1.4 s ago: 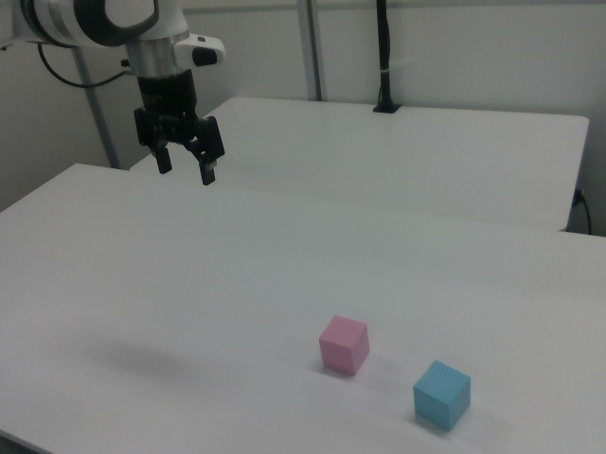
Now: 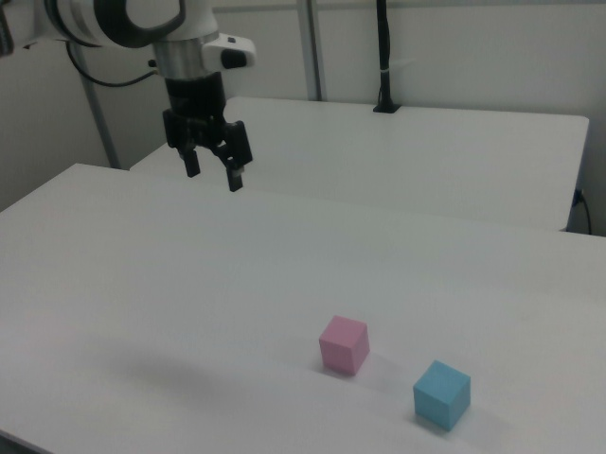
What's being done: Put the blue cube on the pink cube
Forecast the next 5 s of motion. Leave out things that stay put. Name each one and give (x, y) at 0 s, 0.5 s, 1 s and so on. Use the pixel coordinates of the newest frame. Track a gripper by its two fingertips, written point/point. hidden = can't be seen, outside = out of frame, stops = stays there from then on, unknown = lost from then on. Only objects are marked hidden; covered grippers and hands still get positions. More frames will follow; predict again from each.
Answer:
blue cube: (442, 395) (442, 395) (442, 395) (442, 395) (442, 395) (443, 397) (417, 373) (374, 333) (339, 302) (340, 307) (341, 312)
gripper: (236, 190)/(197, 177) (330, 219)/(277, 211) (410, 294)/(354, 280) (460, 363)/(405, 343) (474, 398)/(422, 375) (470, 411)/(424, 389) (444, 395)/(413, 381) (382, 323)/(352, 313) (351, 311)/(323, 302) (353, 322)/(324, 314) (363, 323)/(328, 314)

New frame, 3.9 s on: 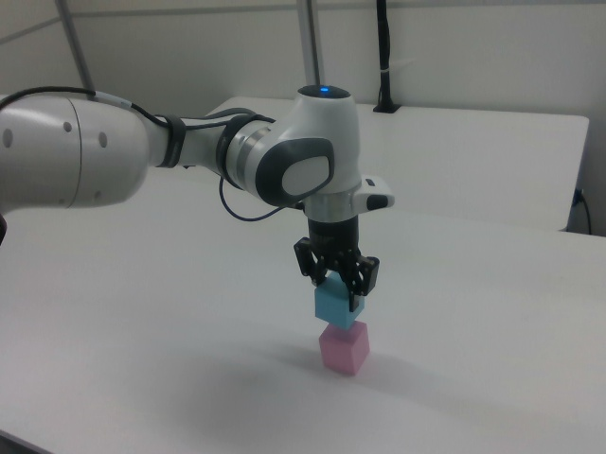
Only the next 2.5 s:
blue cube: (339, 301) (340, 306) (341, 311) stops
gripper: (354, 309)/(326, 300) (352, 321)/(323, 313) (359, 323)/(330, 315) (372, 319)/(327, 306) (336, 262)/(300, 241) (245, 185)/(215, 166)

